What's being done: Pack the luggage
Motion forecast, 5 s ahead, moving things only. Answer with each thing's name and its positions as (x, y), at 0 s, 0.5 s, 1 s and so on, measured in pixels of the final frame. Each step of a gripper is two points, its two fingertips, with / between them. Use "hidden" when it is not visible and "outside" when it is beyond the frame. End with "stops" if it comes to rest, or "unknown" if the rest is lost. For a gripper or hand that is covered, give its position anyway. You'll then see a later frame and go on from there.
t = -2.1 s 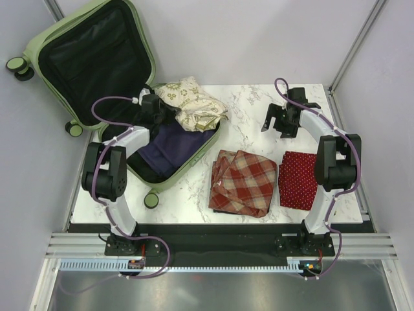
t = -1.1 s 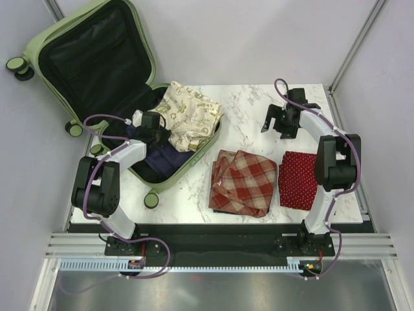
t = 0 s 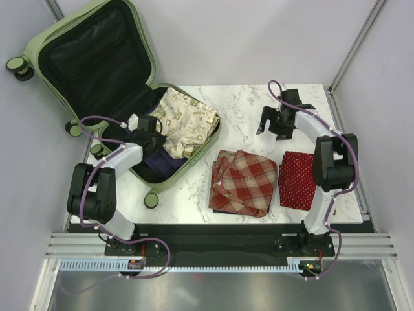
red plaid cloth: (243, 183) (243, 183) (243, 183) (243, 183) (243, 183) (243, 183) (243, 183) (243, 183) (243, 183) (240, 185) (236, 188)
folded blue jeans: (245, 181) (245, 181) (245, 181) (245, 181) (245, 181) (245, 181) (245, 181) (245, 181) (245, 181) (242, 185) (238, 189)
robot's left gripper: (162, 140)/(162, 140) (161, 142)/(161, 142) (161, 142)/(161, 142) (161, 142)/(161, 142) (146, 152)/(159, 137) (151, 148)/(168, 138) (196, 161)/(214, 160) (211, 176)/(225, 176) (221, 177)/(226, 177) (221, 181)/(221, 181) (216, 187)/(216, 187)
robot's right gripper: (259, 133)/(277, 138) (258, 134)/(276, 139) (257, 134)/(275, 139) (257, 134)/(275, 139) (257, 130)/(276, 135) (255, 124)/(274, 128) (264, 167)/(284, 170) (260, 188)/(279, 192) (258, 190)/(276, 194) (259, 189)/(276, 194) (254, 184)/(269, 191)

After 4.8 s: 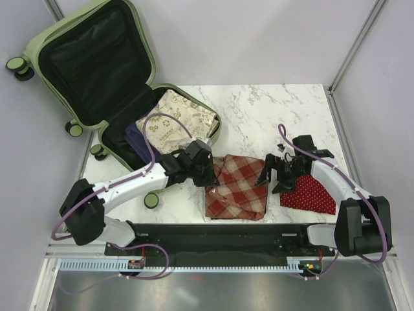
red plaid cloth: (237, 187) (234, 190) (233, 192) (233, 192) (235, 191) (236, 191) (240, 174) (225, 153) (202, 141) (173, 142) (160, 141)
folded blue jeans: (239, 188) (236, 191) (235, 192) (235, 192) (237, 192) (238, 191) (242, 185) (245, 182) stops
robot's left gripper: (218, 183)/(218, 183) (213, 191)/(213, 191) (210, 196)/(210, 196) (210, 198)/(210, 198) (213, 198)/(213, 198) (214, 198)/(214, 198) (203, 189)/(220, 184) (176, 171)/(191, 162) (147, 153)/(162, 140) (115, 158)/(131, 141) (133, 157)/(150, 143)
robot's right gripper: (256, 184)/(272, 191) (252, 186)/(265, 194) (250, 184)/(259, 191) (249, 184)/(258, 190) (245, 181)/(254, 186) (246, 185)/(252, 189) (247, 163)/(247, 163) (233, 141)/(234, 141) (196, 131)/(197, 130) (150, 122)/(150, 122) (171, 136)/(171, 136)

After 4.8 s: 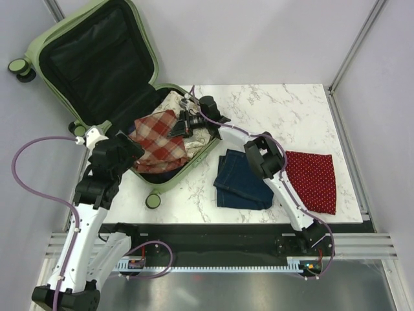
red plaid cloth: (158, 143) (164, 138) (169, 138) (174, 137) (175, 137) (175, 135) (169, 128) (163, 127) (155, 129) (146, 129) (141, 131)
robot's left gripper: (121, 160)/(138, 145) (140, 158)/(157, 145) (141, 154)/(155, 140) (145, 147)/(157, 134) (154, 140)/(158, 135) (157, 132)/(157, 132) (151, 124)/(151, 124) (143, 121)/(143, 121) (138, 124)/(138, 124) (129, 116)/(130, 116) (127, 120)/(127, 120)
robot's right gripper: (169, 137)/(169, 138) (171, 129)/(172, 129) (188, 130)/(189, 130) (189, 130)/(190, 130) (190, 131)/(191, 131) (184, 128)/(193, 132) (186, 134)/(198, 137) (192, 134)/(205, 136) (197, 137)/(211, 139) (200, 141)/(213, 142) (201, 143)/(215, 144)

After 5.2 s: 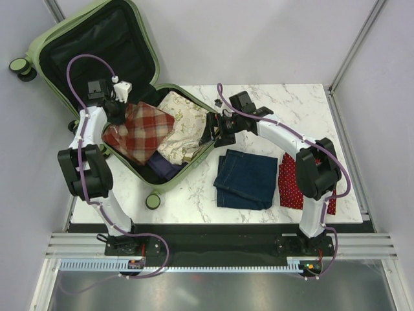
robot's left gripper: (123, 121)/(123, 121) (124, 121)/(124, 121) (123, 121)/(127, 122) (104, 112)/(123, 115) (120, 100)/(141, 104) (158, 123)/(174, 122) (163, 128)/(178, 128) (163, 116)/(180, 117) (210, 145)/(227, 152) (215, 174)/(232, 179) (215, 185)/(227, 187)
robot's right gripper: (201, 144)/(215, 145) (202, 148)/(216, 150) (202, 147)/(216, 149) (202, 147)/(217, 148) (203, 145)/(218, 145) (204, 146)/(219, 147) (205, 147)/(219, 147) (210, 144)/(226, 144) (247, 172)/(266, 176) (257, 190)/(276, 194) (255, 191)/(274, 195)

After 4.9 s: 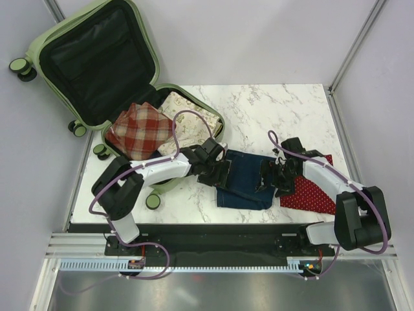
folded blue jeans: (246, 180) (246, 181) (242, 184) (241, 187) (239, 188) (238, 188) (238, 188) (239, 188) (239, 188) (241, 191) (243, 201)
robot's left gripper: (212, 184)/(228, 187) (222, 186)/(222, 186) (221, 188)/(221, 188) (214, 204)/(226, 202) (202, 203)/(220, 200) (209, 198)/(227, 192) (209, 198)/(227, 192) (209, 199)/(227, 194) (218, 194)/(235, 189) (227, 191)/(228, 191) (229, 204)/(232, 204)
robot's right gripper: (256, 190)/(274, 195) (254, 191)/(273, 196) (253, 189)/(271, 195) (250, 186)/(267, 193) (257, 190)/(260, 190) (258, 190)/(258, 190) (259, 190)/(259, 190) (259, 191)/(259, 191) (259, 192)/(259, 192) (257, 192)/(257, 192) (251, 189)/(268, 195)

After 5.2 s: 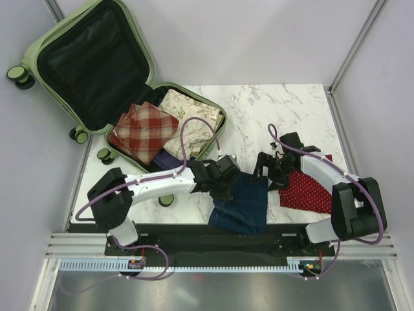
folded blue jeans: (241, 202) (222, 183) (196, 157) (173, 144) (171, 143) (165, 142) (169, 147) (171, 148) (169, 147) (165, 146) (159, 143)
robot's left gripper: (228, 199)/(230, 199) (226, 180)/(229, 181) (194, 151)/(197, 153) (166, 137)/(169, 138) (164, 135)/(166, 137) (159, 135)/(161, 137) (164, 140)/(166, 142) (166, 142)/(168, 143) (157, 141)/(159, 142) (139, 136)/(154, 145) (121, 132)/(141, 140)
robot's right gripper: (250, 182)/(267, 189) (249, 172)/(266, 179) (247, 165)/(263, 172) stops

